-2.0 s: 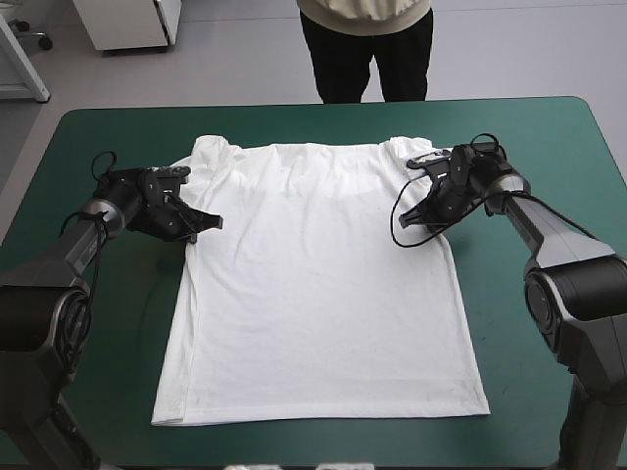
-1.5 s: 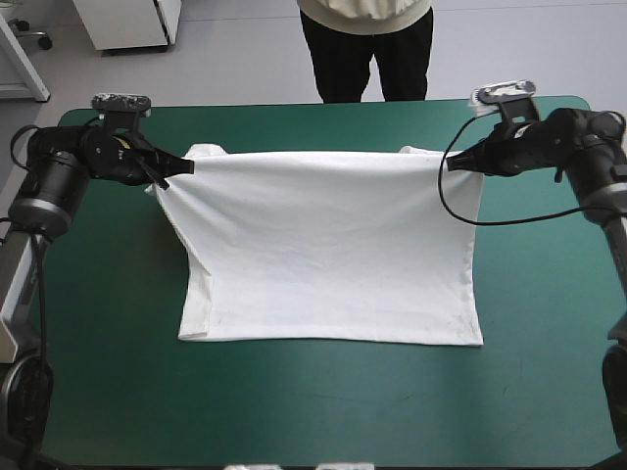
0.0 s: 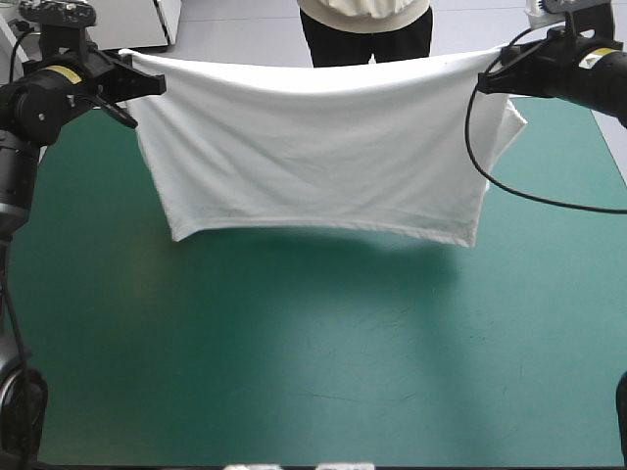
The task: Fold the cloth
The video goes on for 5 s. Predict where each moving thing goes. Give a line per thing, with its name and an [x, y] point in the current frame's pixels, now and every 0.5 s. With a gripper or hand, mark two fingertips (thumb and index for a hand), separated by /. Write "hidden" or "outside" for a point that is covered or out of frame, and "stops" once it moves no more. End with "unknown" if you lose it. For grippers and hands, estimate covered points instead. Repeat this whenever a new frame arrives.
white T-shirt: [321, 148] [315, 89] [321, 171] [318, 190] [322, 235] [324, 251] [324, 257] stops
left gripper: [129, 65]/[126, 59] [138, 39]/[136, 34] [182, 165]/[179, 161] [173, 236]/[170, 232] [169, 292]/[166, 288] [172, 298]/[171, 284] [176, 290]/[177, 263] [176, 273]/[178, 239] [176, 275]/[178, 241] stops
right gripper: [502, 61]/[504, 54] [487, 37]/[489, 32] [465, 143]/[467, 138] [470, 218]/[471, 213] [478, 296]/[478, 291] [492, 301]/[490, 284] [507, 287]/[503, 256] [510, 253]/[505, 220] [491, 242]/[486, 215] [485, 247]/[482, 230] [486, 237]/[484, 229]

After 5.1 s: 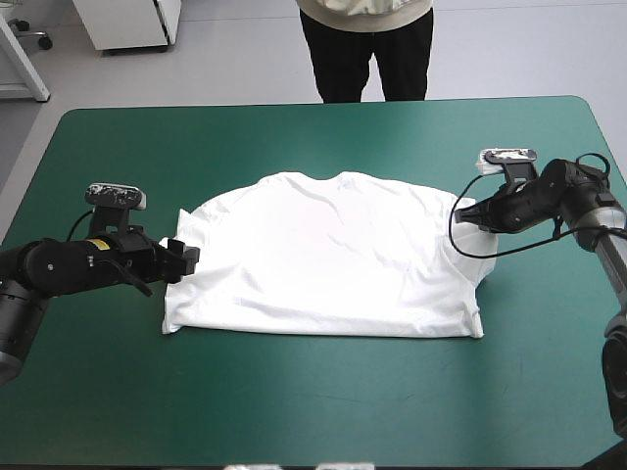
left gripper: [174, 280]/[176, 246] [171, 288]/[175, 253] [167, 291]/[173, 257] [141, 281]/[144, 249] [148, 269]/[150, 249] [155, 258]/[155, 249] [172, 244]/[171, 239] [224, 254]/[225, 249] [232, 258]/[245, 238] [187, 290]/[204, 260] [167, 325]/[180, 294]
right gripper: [486, 231]/[485, 226] [417, 249]/[416, 244] [411, 265]/[400, 260] [462, 229]/[452, 199] [465, 232]/[454, 201] [469, 235]/[457, 202] [471, 239]/[458, 205] [473, 243]/[460, 209] [481, 251]/[468, 216] [497, 292]/[483, 257] [502, 323]/[490, 287]

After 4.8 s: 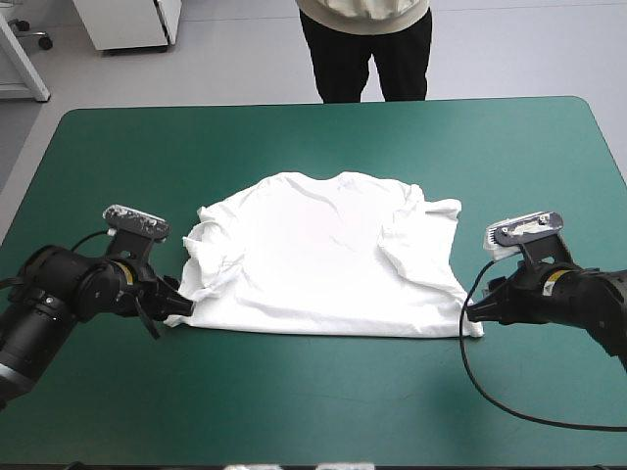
white T-shirt: [323, 259] [323, 259] [323, 259] [323, 259] [323, 259] [323, 259] [323, 259] [322, 272] [320, 253] [319, 241] [319, 238]
left gripper: [159, 316]/[174, 285] [175, 331]/[184, 302] [175, 322]/[182, 297] [179, 319]/[184, 302] [183, 316]/[185, 308] [185, 315]/[186, 310] [185, 315]/[186, 310] [168, 329]/[169, 324] [167, 284]/[166, 279] [185, 237]/[184, 232] [202, 222]/[205, 210]
right gripper: [506, 321]/[493, 286] [498, 325]/[488, 289] [495, 325]/[485, 288] [487, 325]/[476, 290] [480, 324]/[468, 292] [473, 326]/[464, 302] [471, 334]/[466, 322] [478, 345]/[476, 339] [466, 287]/[464, 281] [461, 233]/[460, 228] [481, 216]/[480, 202]

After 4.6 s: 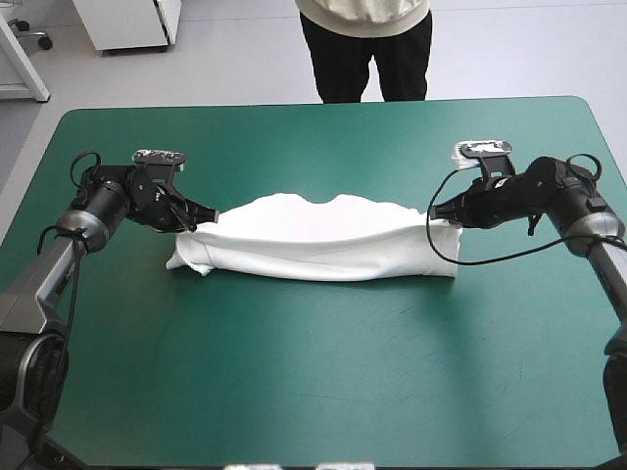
white T-shirt: [318, 240] [319, 237] [321, 235] [321, 233] [321, 233] [321, 233] [321, 233] [321, 233] [321, 233] [320, 227] [285, 225]
left gripper: [188, 231]/[187, 226] [204, 220]/[208, 207] [220, 209]/[228, 189] [246, 207]/[256, 185] [293, 229]/[299, 222] [306, 239]/[311, 235] [306, 239]/[311, 235] [306, 239]/[311, 235] [306, 239]/[311, 235] [301, 232]/[306, 228] [181, 180]/[188, 159]
right gripper: [460, 226]/[459, 221] [485, 215]/[483, 199] [509, 203]/[506, 177] [538, 198]/[536, 164] [570, 208]/[570, 174] [539, 211]/[538, 177] [479, 220]/[477, 189] [456, 237]/[453, 214] [439, 239]/[438, 230] [423, 213]/[422, 206] [325, 204]/[322, 197]
hand on the left: outside outside outside outside outside outside outside outside [473, 30]/[462, 37] [443, 56]/[435, 61] [472, 57]/[467, 63]
hand on the right: outside outside outside outside outside outside outside outside [568, 53]/[572, 57] [593, 63]/[593, 72] [616, 78]/[618, 84]

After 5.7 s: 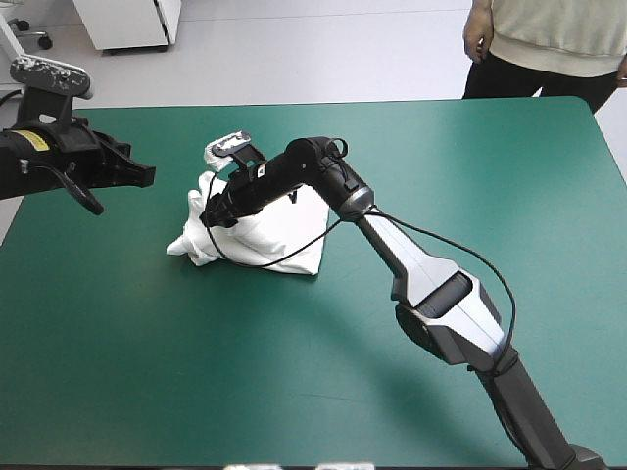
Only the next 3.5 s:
white T-shirt: [257, 228] [257, 230] [257, 230] [257, 230] [258, 230] [291, 229] [426, 218] [507, 211]
right gripper: [218, 224]/[215, 218] [239, 221]/[226, 200] [267, 225]/[260, 204] [295, 228]/[294, 208] [317, 233]/[320, 216] [348, 239]/[347, 232] [486, 228]/[484, 222] [568, 222]/[567, 216]

